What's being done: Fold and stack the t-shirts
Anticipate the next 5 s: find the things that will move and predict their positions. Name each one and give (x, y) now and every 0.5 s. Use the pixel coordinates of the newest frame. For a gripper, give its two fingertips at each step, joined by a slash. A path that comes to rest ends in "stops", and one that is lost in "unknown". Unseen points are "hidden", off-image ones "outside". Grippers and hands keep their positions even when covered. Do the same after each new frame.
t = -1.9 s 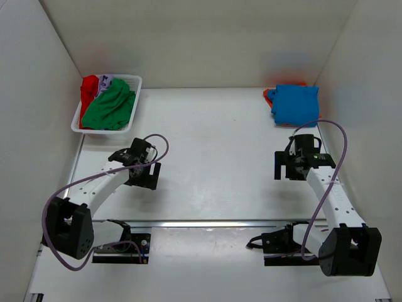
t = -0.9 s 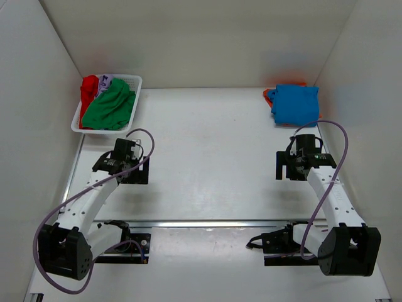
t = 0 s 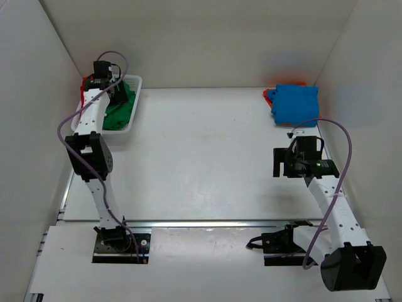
green t-shirt: (111, 108) (111, 108) (113, 104) (143, 103) (180, 134) (209, 157) (209, 157) (209, 157) (209, 157) (233, 147) (273, 166)
robot's left gripper: (106, 108)/(123, 103) (93, 115)/(107, 110) (102, 101)/(102, 101) (162, 59)/(162, 59) (161, 140)/(168, 137) (183, 161)/(198, 157) (187, 164)/(201, 155) (191, 159)/(191, 159) (182, 138)/(182, 138) (142, 80)/(142, 80) (183, 141)/(189, 139)
robot's right gripper: (275, 171)/(296, 171) (273, 161)/(293, 160) (270, 159)/(289, 158) (266, 163)/(285, 163) (259, 166)/(278, 165) (252, 172)/(270, 171) (250, 171)/(268, 171) (250, 180)/(267, 180) (256, 167)/(258, 167) (296, 115)/(299, 115) (298, 125)/(300, 125)

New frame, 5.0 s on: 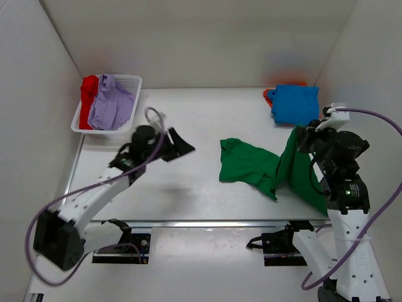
green t-shirt: (276, 167) (277, 173) (277, 172) (216, 130) (210, 141) (200, 154) (198, 142) (197, 142) (198, 143) (219, 123) (186, 123)
robot's left gripper: (186, 150)/(194, 147) (209, 181)/(224, 178) (223, 169)/(223, 169) (159, 69)/(159, 69) (130, 59)/(130, 59) (163, 67)/(163, 67) (170, 133)/(178, 129) (173, 194)/(184, 189) (193, 186)/(193, 186) (161, 91)/(161, 91) (132, 59)/(132, 59)
robot's right gripper: (297, 127)/(299, 127) (281, 139)/(282, 139) (278, 138)/(279, 138) (306, 104)/(308, 104) (316, 119)/(319, 118) (276, 129)/(278, 129) (270, 133)/(272, 133) (269, 139)/(270, 139) (270, 142)/(271, 141) (293, 120)/(295, 120) (308, 93)/(310, 92)

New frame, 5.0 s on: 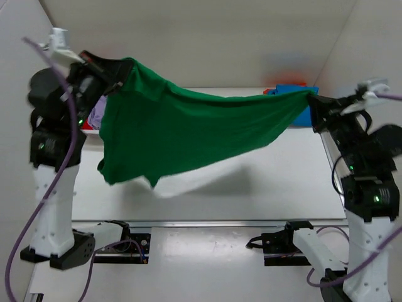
green t-shirt: (186, 123) (201, 142) (204, 88) (205, 144) (205, 144) (205, 144) (206, 145) (206, 148) (206, 148) (206, 145) (206, 144)
robot's left gripper: (132, 59)/(132, 59) (167, 75)/(167, 75) (152, 69)/(152, 69) (159, 189)/(169, 182) (151, 191)/(163, 185) (153, 198)/(166, 194) (158, 192)/(158, 192) (153, 181)/(153, 181) (150, 163)/(150, 163) (151, 148)/(151, 148) (154, 139)/(154, 139)
robot's right gripper: (307, 93)/(310, 92) (274, 101)/(275, 101) (283, 94)/(284, 93) (274, 168)/(276, 168) (274, 171)/(275, 171) (275, 170)/(276, 170) (278, 174)/(279, 175) (276, 179)/(277, 179) (274, 182)/(276, 182) (275, 178)/(277, 178) (274, 168)/(275, 168)

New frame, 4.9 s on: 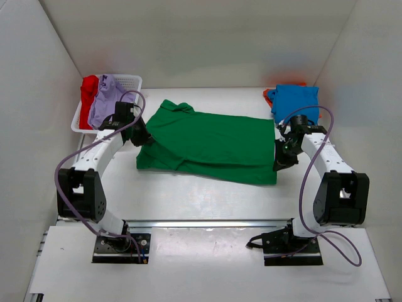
green t-shirt: (206, 144) (206, 144) (206, 144) (206, 144) (207, 153) (207, 167) stops
robot's left gripper: (153, 140)/(153, 140) (155, 137)/(155, 137) (150, 130)/(157, 126) (167, 149)/(173, 146) (168, 165)/(173, 163) (158, 179)/(165, 176) (156, 132)/(164, 128) (151, 127)/(159, 122) (156, 128)/(157, 128) (158, 128)/(158, 128) (160, 128)/(160, 128)
robot's right gripper: (274, 169)/(276, 169) (274, 168)/(276, 168) (275, 157)/(287, 157) (247, 154)/(257, 154) (246, 164)/(256, 165) (250, 174)/(264, 175) (248, 141)/(263, 141) (252, 138)/(268, 139) (258, 132)/(274, 135) (261, 135)/(270, 137) (266, 133)/(268, 134)

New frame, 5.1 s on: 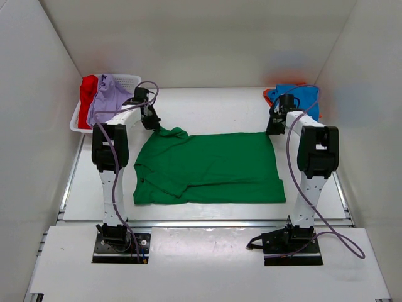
green t-shirt: (207, 167) (207, 171) (208, 176) (209, 179) (209, 180) (209, 180) (211, 175) (212, 166) (205, 163) (199, 158) (199, 158)
robot's left gripper: (159, 128)/(159, 128) (155, 124)/(155, 124) (151, 151)/(151, 151) (148, 162)/(148, 162) (146, 165)/(146, 165) (145, 168)/(148, 166) (163, 177)/(163, 177) (187, 131)/(187, 131) (200, 122)/(200, 122) (195, 114)/(197, 113) (181, 118)/(191, 111)
robot's right gripper: (267, 133)/(268, 133) (273, 135)/(274, 135) (273, 152)/(275, 152) (276, 160)/(278, 160) (275, 166)/(277, 166) (275, 161)/(280, 162) (263, 162)/(264, 162) (244, 182)/(245, 183) (217, 196)/(218, 197) (211, 199)/(212, 199) (229, 164)/(239, 166)

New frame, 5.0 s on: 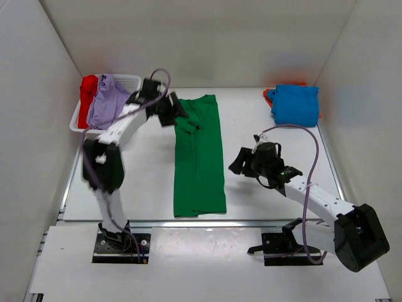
green t-shirt: (199, 158) (199, 158) (199, 159) (200, 156) (200, 144) (200, 140) (200, 140) (200, 143) (198, 159) (198, 160) (198, 145)
robot's left gripper: (178, 124)/(189, 118) (163, 208)/(175, 204) (179, 209)/(180, 209) (179, 214)/(179, 214) (181, 160)/(181, 160) (174, 142)/(179, 136) (178, 177)/(184, 172) (183, 176)/(183, 176) (176, 198)/(176, 198) (175, 180)/(175, 180) (167, 124)/(173, 117)
robot's right gripper: (229, 167)/(239, 169) (223, 201)/(233, 202) (217, 209)/(218, 209) (221, 216)/(223, 216) (219, 164)/(221, 164) (219, 137)/(229, 138) (224, 174)/(235, 177) (222, 172)/(224, 173) (220, 197)/(221, 197) (217, 175)/(219, 175) (210, 114)/(219, 117)

